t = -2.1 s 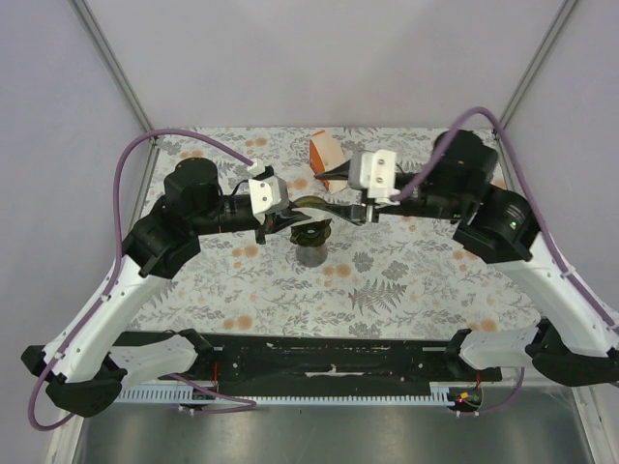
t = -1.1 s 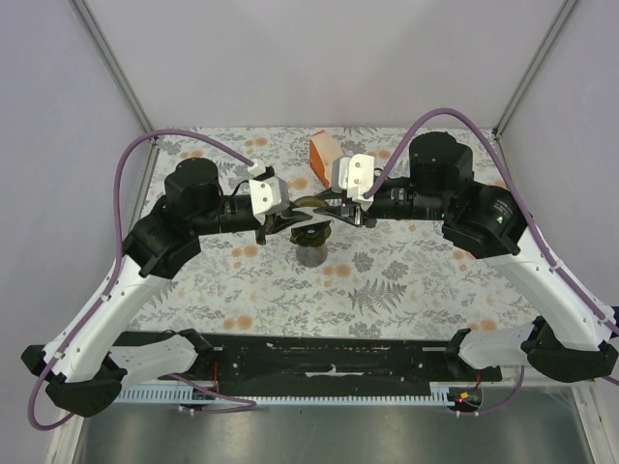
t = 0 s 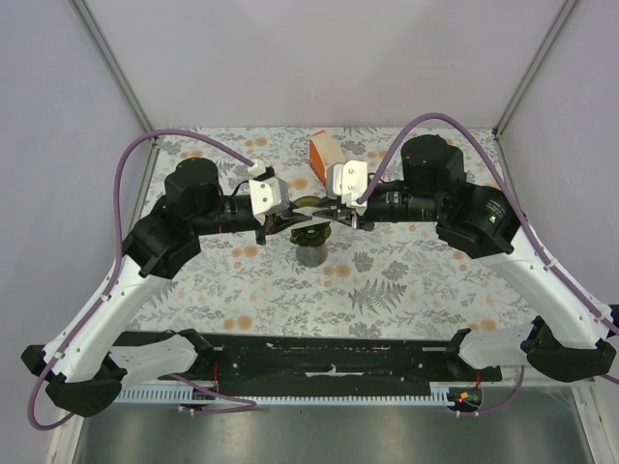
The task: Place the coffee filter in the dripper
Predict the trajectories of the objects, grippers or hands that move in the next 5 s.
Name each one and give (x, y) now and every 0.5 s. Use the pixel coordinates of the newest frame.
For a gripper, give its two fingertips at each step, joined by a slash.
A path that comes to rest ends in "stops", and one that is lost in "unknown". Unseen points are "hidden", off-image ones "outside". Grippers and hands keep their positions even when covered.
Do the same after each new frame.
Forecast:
white paper coffee filter: (313, 217) (316, 218) (320, 218) (319, 221) (318, 224) (318, 221) (319, 220) (320, 216) (315, 204) (309, 193) (307, 195)
robot's left gripper: (312, 215)/(312, 215) (312, 217)/(312, 217) (312, 219)/(312, 219) (312, 219)/(312, 219) (312, 221)/(312, 221) (312, 221)/(312, 221) (313, 221)/(313, 221) (312, 218)/(312, 218) (298, 187)/(308, 213) (303, 191)/(310, 199) (308, 185)/(315, 189)
robot's right gripper: (314, 212)/(314, 205) (312, 207)/(312, 202) (313, 202)/(313, 199) (310, 204)/(310, 201) (310, 210)/(310, 210) (315, 206)/(315, 204) (310, 210)/(310, 202) (312, 206)/(312, 206) (321, 188)/(321, 188) (321, 175)/(321, 175) (316, 173)/(316, 173)

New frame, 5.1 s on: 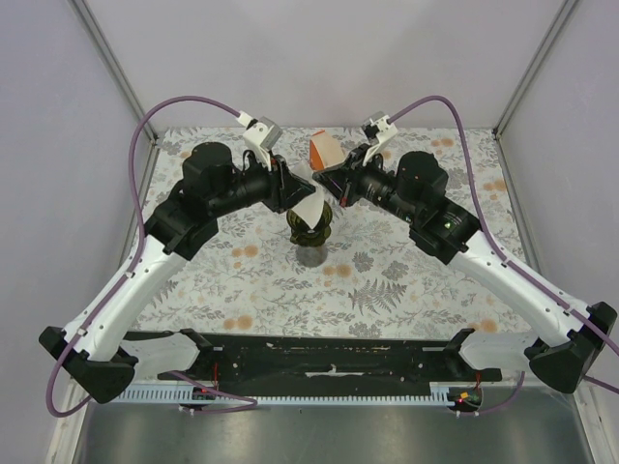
white paper coffee filter: (307, 196) (305, 194) (304, 191) (298, 199) (294, 208) (300, 203) (303, 195) (304, 187) (304, 184) stops
robot's left gripper: (309, 183)/(314, 187) (309, 183)/(309, 183) (302, 185)/(302, 185) (305, 189)/(305, 189) (309, 195)/(309, 195) (311, 197)/(311, 197) (302, 188)/(310, 195) (288, 163)/(312, 187) (287, 161)/(308, 179) (294, 172)/(294, 172) (298, 174)/(298, 174)
robot's right gripper: (315, 174)/(315, 174) (310, 177)/(310, 177) (318, 171)/(318, 171) (307, 186)/(311, 183) (297, 193)/(304, 182) (302, 196)/(302, 196) (324, 189)/(324, 189) (314, 187)/(314, 187) (309, 186)/(309, 186) (319, 178)/(319, 178) (319, 175)/(325, 171)

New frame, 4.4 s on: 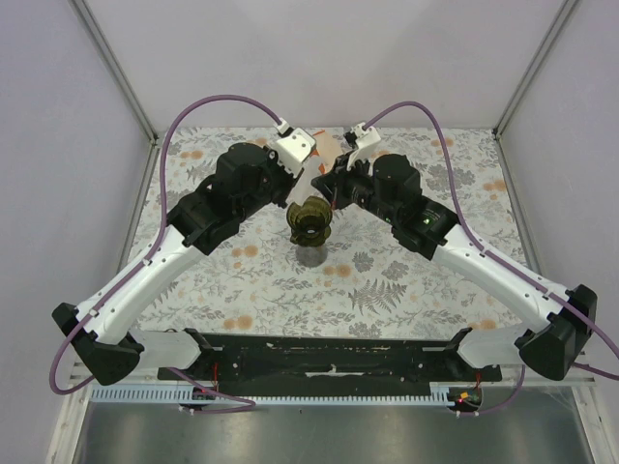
white paper coffee filter: (304, 182) (304, 180) (305, 179) (307, 178) (306, 177) (306, 175) (308, 172) (312, 177) (317, 184) (311, 213) (309, 213)
robot's left gripper: (296, 173)/(296, 173) (296, 174)/(296, 174) (302, 172)/(302, 172) (296, 171)/(298, 173) (286, 164)/(302, 178) (289, 166)/(289, 166) (296, 162)/(296, 162) (297, 163)/(297, 163) (287, 163)/(302, 174) (269, 159)/(290, 174) (276, 190)/(297, 204)
robot's right gripper: (315, 180)/(315, 180) (321, 176)/(326, 173) (309, 172)/(316, 168) (321, 174)/(321, 174) (309, 172)/(309, 172) (327, 170)/(327, 170) (312, 165)/(324, 162) (318, 158)/(318, 158) (327, 166)/(327, 166) (311, 195)/(311, 195) (309, 205)/(309, 205)

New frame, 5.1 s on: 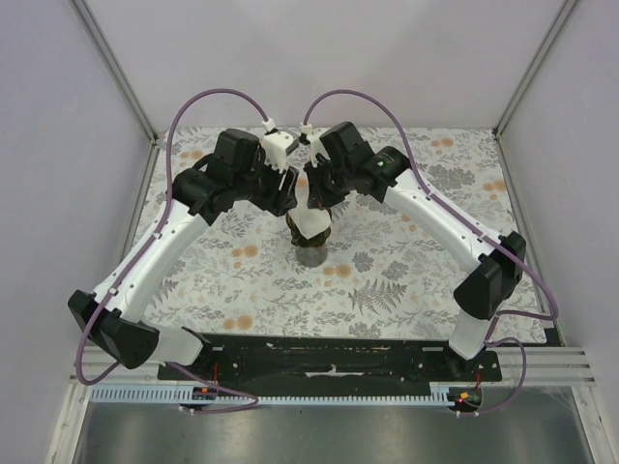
robot's left gripper: (279, 192)/(296, 204) (288, 199)/(288, 199) (289, 201)/(289, 201) (288, 201)/(288, 201) (276, 195)/(293, 200) (255, 186)/(273, 188) (270, 198)/(285, 200) (272, 198)/(287, 199) (277, 198)/(292, 199) (285, 205)/(299, 203) (289, 214)/(298, 207)
robot's right gripper: (310, 206)/(310, 206) (308, 207)/(314, 204) (306, 191)/(309, 187) (303, 205)/(303, 205) (307, 220)/(307, 220) (306, 220)/(306, 220) (318, 224)/(318, 224) (317, 226)/(319, 224) (320, 225)/(320, 225) (320, 224)/(320, 224) (312, 217)/(312, 217)

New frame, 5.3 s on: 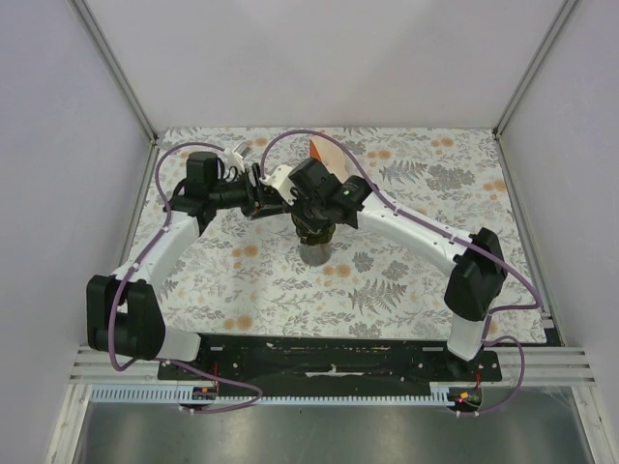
robot's left gripper: (285, 210)/(293, 203) (288, 211)/(295, 206) (288, 215)/(293, 212) (290, 214)/(295, 212) (290, 212)/(296, 210) (289, 207)/(297, 205) (284, 203)/(296, 201) (282, 203)/(294, 201) (278, 193)/(292, 192) (235, 166)/(255, 164) (214, 211)/(235, 209)
robot's right gripper: (307, 221)/(307, 221) (306, 222)/(306, 222) (306, 220)/(306, 219) (307, 213)/(314, 197) (311, 244)/(308, 219) (314, 247)/(311, 232) (314, 252)/(311, 228) (312, 254)/(308, 218) (308, 240)/(309, 201) (398, 162)/(430, 151) (436, 206)/(467, 216)

